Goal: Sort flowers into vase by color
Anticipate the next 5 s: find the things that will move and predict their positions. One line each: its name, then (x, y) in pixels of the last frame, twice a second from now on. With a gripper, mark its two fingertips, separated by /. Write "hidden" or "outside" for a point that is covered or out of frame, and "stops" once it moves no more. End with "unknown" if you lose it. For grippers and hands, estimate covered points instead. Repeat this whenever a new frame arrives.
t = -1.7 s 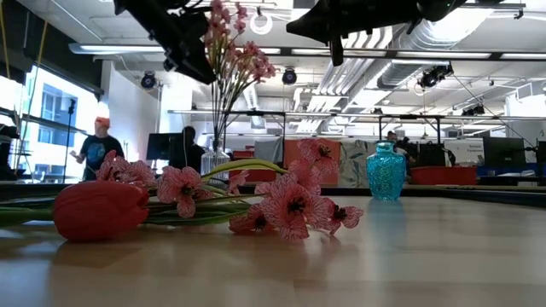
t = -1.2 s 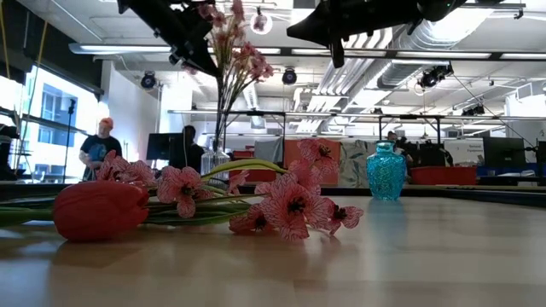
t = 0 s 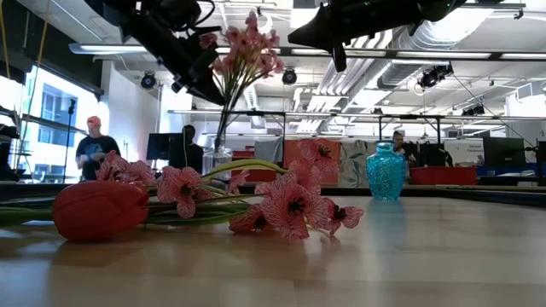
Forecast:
pink flower sprig: (213, 196) (213, 196) (213, 196) (213, 196) (213, 196) (213, 196) (213, 196) (212, 166) (191, 47) (197, 7) (191, 20)
robot's left gripper: (223, 103)/(223, 103) (206, 99)/(211, 96) (178, 72)/(182, 61) (60, 60)/(33, 31) (10, 130)/outside (27, 175)/outside (31, 226)/outside (38, 220)/(35, 220) (177, 58)/(177, 58) outside (189, 51)/(189, 51)
robot's right gripper: (288, 40)/(288, 40) (287, 39)/(287, 39) (305, 21)/(305, 21) (335, 7)/(335, 7) outside outside outside outside outside outside outside

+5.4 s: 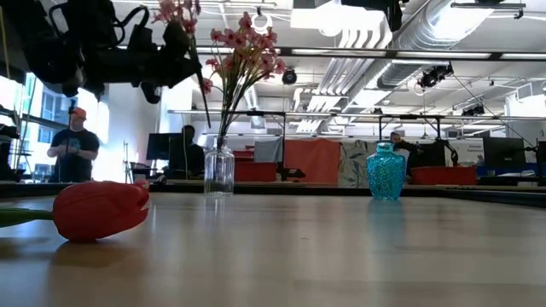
pink flower sprig: (235, 75) (235, 75) (235, 75) (235, 75) (235, 75) (237, 76) (236, 76) (237, 76) (235, 75) (226, 74) (222, 73)
pink flower sprig: (249, 84) (249, 84) (249, 84) (249, 84) (249, 84) (250, 85) (249, 85) (250, 85) (249, 84) (240, 82) (237, 80)
pink flower sprig: (186, 31) (188, 29) (200, 41) (208, 45) (216, 45) (226, 63) (227, 64) (228, 63) (227, 65) (218, 71) (215, 71)
clear glass vase: (219, 168) (219, 168) (219, 168) (219, 168) (219, 168) (219, 168) (219, 168) (219, 168) (218, 168) (208, 168) (205, 168)
robot's left gripper: (201, 67)/(201, 67) (203, 66)/(203, 66) (214, 72)/(214, 72) (218, 76)/(218, 76) (222, 77)/(223, 76) (220, 100)/(227, 94) (209, 88)/(218, 82) (220, 87)/(224, 85) (223, 94)/(223, 94) (214, 110)/(214, 110) (209, 116)/(211, 116)

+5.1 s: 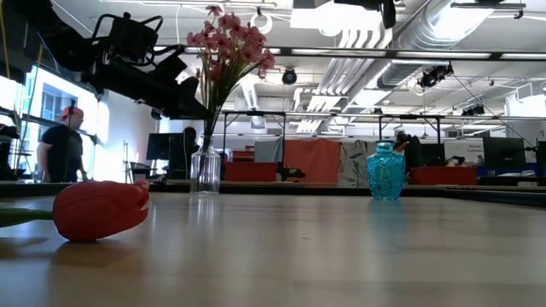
red tulip: (126, 192) (126, 192) (126, 192) (126, 192) (139, 190) (151, 191) (154, 191) (154, 191) (151, 191) (153, 188) (152, 157)
robot's left gripper: (208, 117)/(211, 116) (189, 104)/(198, 101) (132, 138)/(147, 131) (119, 169)/(138, 165) (122, 192)/(142, 189) (146, 187)/(152, 187) (153, 177)/(157, 177) (149, 180)/(165, 176) (145, 194)/(162, 191) (147, 200)/(149, 200) (139, 160)/(139, 160)
robot's right gripper: (334, 0)/(334, 0) outside outside (334, 3)/(334, 3) (335, 7)/(335, 7) (336, 11)/(336, 11) (338, 16)/(338, 16) (338, 18)/(338, 18) stops

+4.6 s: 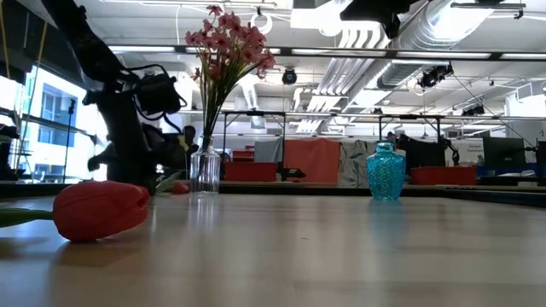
red tulip: (154, 188) (151, 137) (149, 39) (218, 20) (288, 2) (287, 2) (286, 2) (287, 2) hidden hidden (381, 49)
robot's left gripper: (143, 198)/(144, 198) (130, 153)/(130, 153) (120, 61)/(120, 61) (244, 6)/(244, 6) outside outside outside outside (279, 8)/outside (231, 39)/(235, 21) (218, 35)/(222, 15)
robot's right gripper: (339, 19)/(339, 19) (340, 19)/(340, 19) outside outside outside outside outside outside outside (369, 22)/(369, 22) (377, 52)/(377, 52)

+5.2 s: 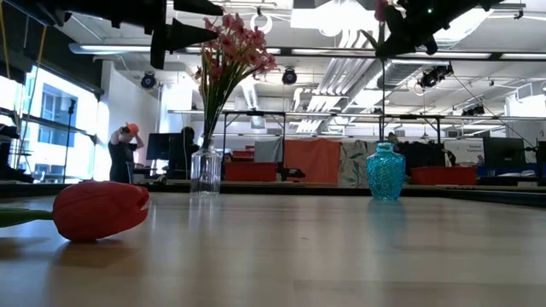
red tulip: (381, 49) (378, 75) (369, 101) (363, 103) stops
robot's left gripper: (217, 35)/(222, 14) (216, 36)/(221, 17) (217, 34)/(221, 14) (199, 22)/(203, 3) (197, 32)/(201, 14) (197, 36)/(200, 17) (199, 39)/(202, 20) stops
robot's right gripper: (377, 56)/(377, 56) (376, 63)/(378, 64) (377, 68)/(390, 76) (423, 25)/(429, 58) (515, 77)/(533, 101) outside outside outside outside outside outside

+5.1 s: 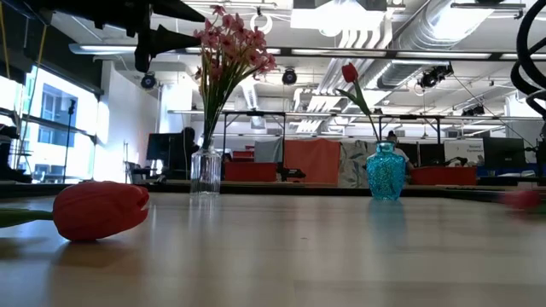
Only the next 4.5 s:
red tulip: (531, 201) (495, 154) (382, 32) (379, 37) (394, 53) (392, 64) (392, 76) (395, 88) (410, 107) (414, 110)
robot's left gripper: (200, 42)/(204, 22) (200, 42)/(204, 22) (201, 43)/(206, 24) outside outside outside outside outside outside outside
robot's right gripper: outside outside (398, 49)/(398, 49) (370, 33)/(370, 33) (386, 67)/(386, 67) (382, 87)/(382, 87) (384, 98)/(384, 98) (380, 100)/(388, 107) (393, 90)/(409, 103) (417, 74)/(428, 103)

